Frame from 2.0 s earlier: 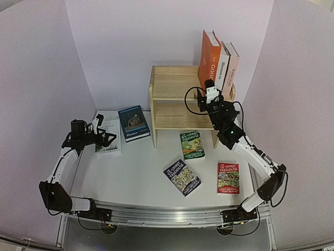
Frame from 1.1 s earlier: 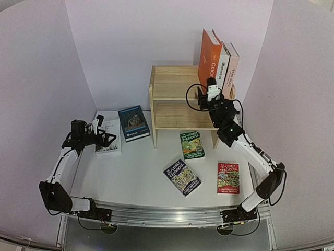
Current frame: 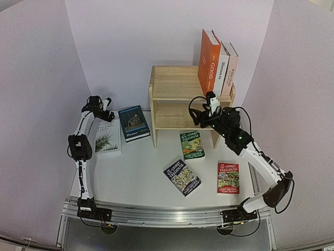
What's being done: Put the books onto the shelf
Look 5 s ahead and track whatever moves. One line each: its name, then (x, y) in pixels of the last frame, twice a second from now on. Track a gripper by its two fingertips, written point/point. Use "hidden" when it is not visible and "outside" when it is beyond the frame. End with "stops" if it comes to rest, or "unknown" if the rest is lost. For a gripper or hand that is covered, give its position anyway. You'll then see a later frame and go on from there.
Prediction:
white book with palm leaves: (109, 138) (109, 141) (112, 161) (121, 171) (126, 172) (129, 169) (133, 166) (133, 163) (131, 161) (139, 118) (164, 80)
left gripper: (114, 116)/(113, 119) (117, 125)/(115, 127) (113, 145)/(112, 148) (111, 155)/(110, 157) (111, 157)/(110, 159) (113, 156)/(112, 158) (114, 154)/(113, 156) (110, 145)/(107, 149) (104, 132)/(97, 138) (99, 127)/(96, 131) (96, 124)/(95, 126)
right gripper: (189, 109)/(203, 104) (179, 117)/(193, 113) (172, 123)/(185, 116) (157, 136)/(169, 129) (149, 145)/(158, 141) (142, 153)/(147, 155) (136, 162)/(137, 169) (132, 162)/(133, 171) (130, 159)/(132, 165) (138, 121)/(147, 122) (161, 87)/(174, 85)

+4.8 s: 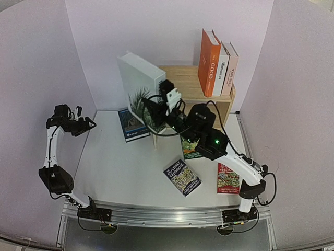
white book with palm leaves: (143, 92) (194, 61) (198, 61) (198, 63) (197, 63) (196, 63) (194, 63) stops
left gripper: (96, 124)/(95, 126) (97, 124)/(96, 126) (99, 125)/(97, 127) (100, 126)/(99, 127) (101, 127)/(100, 128) (102, 127)/(101, 128) (103, 128)/(102, 129) stops
right gripper: (143, 99)/(156, 96) (189, 70)/(202, 69) (192, 67)/(205, 66) (191, 71)/(204, 71) (191, 75)/(207, 75) (190, 73)/(207, 74) (187, 72)/(207, 72) (185, 72)/(208, 72) (182, 73)/(204, 71) (178, 74)/(200, 70) (175, 75)/(196, 69)

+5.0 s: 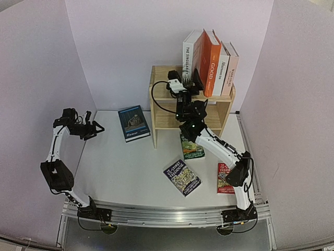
white book with palm leaves: (192, 62) (195, 62) (197, 63) (197, 63) (199, 63) stops
right gripper: (175, 75)/(196, 68) (182, 71)/(201, 67) (187, 69)/(204, 66) (189, 69)/(206, 66) (191, 70)/(208, 67) (190, 70)/(206, 66) (189, 69)/(204, 66) (191, 68)/(204, 65) (195, 66)/(206, 64) stops

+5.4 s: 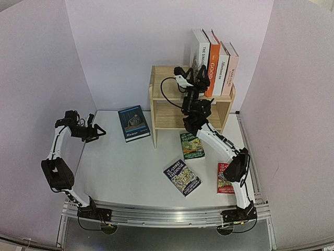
dark blue Humor book: (134, 123) (134, 123) (134, 123) (134, 123) (132, 124) (129, 133) (126, 155) (124, 171) (123, 171) (123, 172) (127, 180)
left gripper: (106, 132)/(105, 134) (116, 133)/(116, 137) (128, 134)/(128, 140) (133, 135)/(134, 140) (130, 135)/(131, 139) (126, 146)/(127, 150) (121, 170)/(121, 174) (117, 187)/(116, 192) (114, 180)/(112, 183) (109, 163)/(108, 165) (112, 153)/(111, 157)
right gripper: (191, 67)/(204, 65) (191, 78)/(209, 73) (191, 89)/(215, 82) (188, 108)/(213, 99) (179, 132)/(199, 121) (165, 145)/(180, 136) (146, 157)/(154, 156) (132, 165)/(133, 171) (132, 164)/(133, 167) (131, 164)/(133, 167) (132, 170)/(134, 173)

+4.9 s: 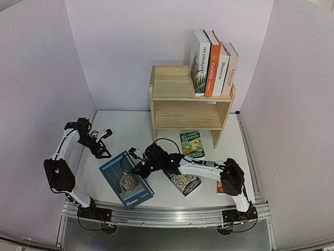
dark blue Humor book: (126, 179) (133, 180) (136, 177) (136, 170) (136, 170) (131, 166) (124, 156) (124, 157) (126, 152) (129, 135) (169, 66)
left gripper: (111, 155)/(110, 157) (115, 140)/(117, 155) (119, 148)/(118, 165) (123, 156)/(122, 170) (121, 163)/(124, 166) (117, 158)/(119, 159) (107, 149)/(108, 147) (103, 152)/(106, 147) (97, 145)/(101, 135) (82, 106)/(83, 107) (80, 106)/(81, 108)
right gripper: (131, 170)/(133, 173) (137, 170)/(139, 173) (140, 169)/(142, 172) (139, 165)/(141, 167) (139, 164)/(143, 164) (136, 162)/(141, 154) (125, 161)/(129, 152) (120, 159)/(124, 164) (122, 153)/(128, 156) (128, 138)/(139, 135) (167, 72)/(181, 69)

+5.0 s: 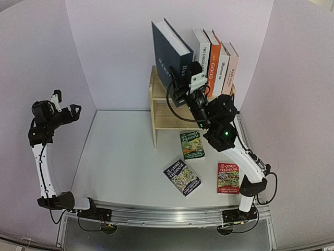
dark blue Humor book: (172, 61) (179, 60) (186, 60) (186, 64) (190, 67) (191, 65) (193, 63) (193, 62) (190, 63) stops
left gripper: (80, 106)/(81, 108) (81, 107)/(82, 110) (82, 109)/(83, 111) (83, 111)/(84, 112) (85, 111)/(85, 113) (86, 112)/(87, 114) (88, 113)/(88, 115) (89, 114)/(89, 115) (92, 115)/(92, 117) (96, 116)/(96, 118) (98, 116)/(98, 118)
right gripper: (170, 67)/(184, 64) (176, 68)/(189, 66) (181, 68)/(194, 67) (181, 70)/(195, 70) (188, 67)/(201, 68) (188, 65)/(201, 66) (188, 63)/(201, 64) (188, 62)/(200, 63) (185, 65)/(198, 65) (183, 65)/(199, 66) (181, 65)/(198, 68)

